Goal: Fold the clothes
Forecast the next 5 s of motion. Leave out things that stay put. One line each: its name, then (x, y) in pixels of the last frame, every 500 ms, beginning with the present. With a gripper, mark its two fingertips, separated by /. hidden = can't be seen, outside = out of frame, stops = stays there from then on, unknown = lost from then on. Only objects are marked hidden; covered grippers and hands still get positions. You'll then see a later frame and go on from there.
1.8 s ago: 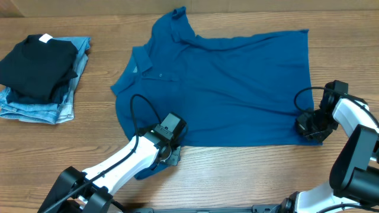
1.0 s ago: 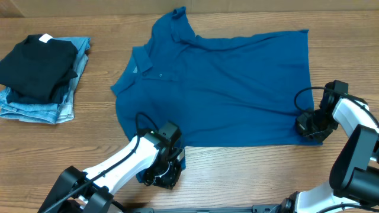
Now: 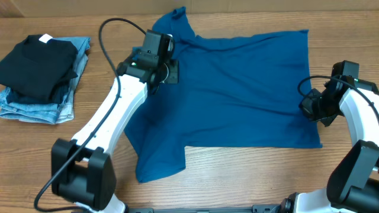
robot's left gripper: (168, 69)/(169, 69) (168, 62)/(169, 62) (167, 63)/(169, 63) (168, 62)/(168, 62) (167, 63)/(168, 63) (165, 40)/(167, 40) (156, 49)/(156, 49) (150, 56)/(151, 56) (145, 65)/(145, 65) (138, 75)/(138, 75) (139, 43)/(142, 42)
robot's right gripper: (303, 113)/(303, 114) (288, 137)/(288, 137) (288, 137)/(288, 137) (289, 128)/(289, 128) (283, 142)/(284, 142) (299, 97)/(299, 97) (276, 73)/(276, 73) (275, 82)/(275, 82) (275, 83)/(275, 83) (275, 84)/(275, 84) (277, 68)/(277, 68)

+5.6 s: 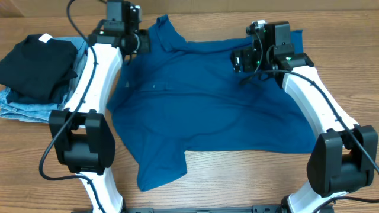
robot's left gripper: (141, 43)/(144, 42) (179, 59)/(179, 59) (173, 41)/(183, 48) (166, 40)/(176, 53) (158, 45)/(167, 57) (161, 44)/(170, 55) (164, 34)/(165, 36) (169, 19)/(171, 21) (164, 15)/(171, 19) outside/(176, 11) (147, 24)/(155, 26)
robot's right gripper: (231, 60)/(257, 53) (274, 69)/(284, 70) (274, 70)/(285, 71) (274, 70)/(285, 71) (274, 71)/(285, 71) (274, 71)/(285, 71) (273, 71)/(284, 72) (273, 70)/(284, 70) (272, 69)/(283, 70) (271, 69)/(281, 70) (271, 68)/(271, 68)

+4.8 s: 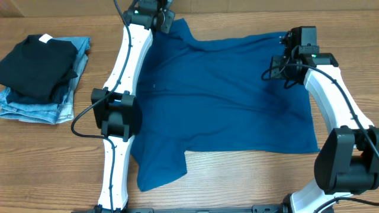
robot's left gripper: (153, 13)/(164, 17) (146, 40)/(152, 40) (137, 51)/(142, 51) (133, 58)/(133, 58) (133, 29)/(140, 26) (151, 28)/(151, 28) (157, 41)/(157, 41) (155, 46)/(155, 46) (152, 50)/(152, 50) (150, 60)/(150, 60) (144, 62)/(144, 62)
robot's right gripper: (275, 69)/(277, 70) (251, 61)/(251, 61) (242, 61)/(242, 61) (283, 45)/(283, 45) (285, 18)/(298, 19) (280, 36)/(280, 36) (277, 42)/(277, 42) (276, 47)/(276, 47) (273, 52)/(273, 52) (273, 71)/(273, 71) (276, 64)/(276, 64)

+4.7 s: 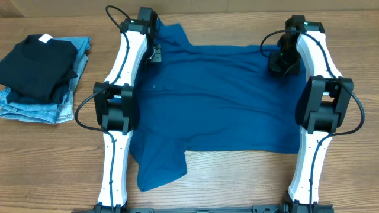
robot's left gripper: (148, 66)/(148, 66) (141, 31)/(149, 30) (164, 32)/(180, 39) (163, 56)/(175, 60) (163, 59)/(175, 62) (163, 59)/(175, 62) (163, 59)/(175, 62) (163, 57)/(175, 60) (174, 39)/(187, 48) (162, 25)/(179, 32) (170, 25)/(185, 24)
robot's right gripper: (273, 78)/(273, 78) (281, 43)/(281, 43) (272, 45)/(272, 45) (239, 57)/(239, 57) (233, 67)/(233, 67) (233, 61)/(233, 61) (231, 56)/(231, 56) (240, 31)/(240, 31) (247, 52)/(247, 52) (242, 66)/(249, 66) (242, 68)/(249, 68)

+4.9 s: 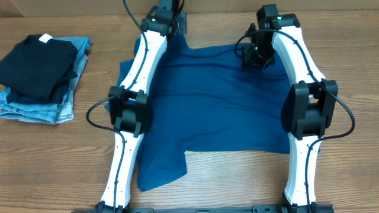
robot's left gripper: (168, 22)/(181, 21) (171, 38)/(184, 35) (172, 31)/(179, 29) (168, 23)/(181, 20) (167, 34)/(181, 31) (172, 36)/(179, 35) (173, 21)/(178, 21) (171, 15)/(178, 14) (150, 1)/(165, 0) (152, 33)/(171, 34) (149, 37)/(168, 38)
robot's right gripper: (242, 67)/(249, 67) (242, 68)/(249, 68) (242, 67)/(249, 67) (242, 67)/(249, 67) (242, 67)/(249, 67) (242, 66)/(249, 66) (242, 66)/(249, 66) (242, 63)/(249, 63) (259, 48)/(272, 50) (310, 40)/(324, 43) (290, 50)/(299, 52)

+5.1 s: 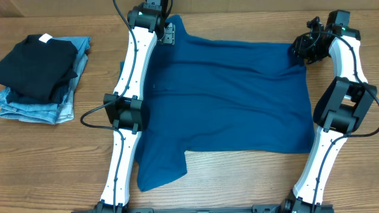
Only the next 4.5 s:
robot's left gripper: (149, 37)/(168, 38) (149, 39)/(168, 40) (149, 39)/(168, 39) (149, 38)/(168, 38) (149, 38)/(168, 38) (149, 37)/(169, 38) (146, 36)/(167, 37) (152, 31)/(165, 32) (150, 16)/(150, 16) (124, 15)/(124, 15)
robot's right gripper: (289, 50)/(300, 52) (292, 49)/(303, 52) (294, 47)/(299, 48) (293, 43)/(304, 45) (294, 46)/(300, 48) (303, 36)/(303, 36) (304, 19)/(316, 22) (302, 32)/(307, 34) (302, 51)/(302, 51) (336, 44)/(336, 44)

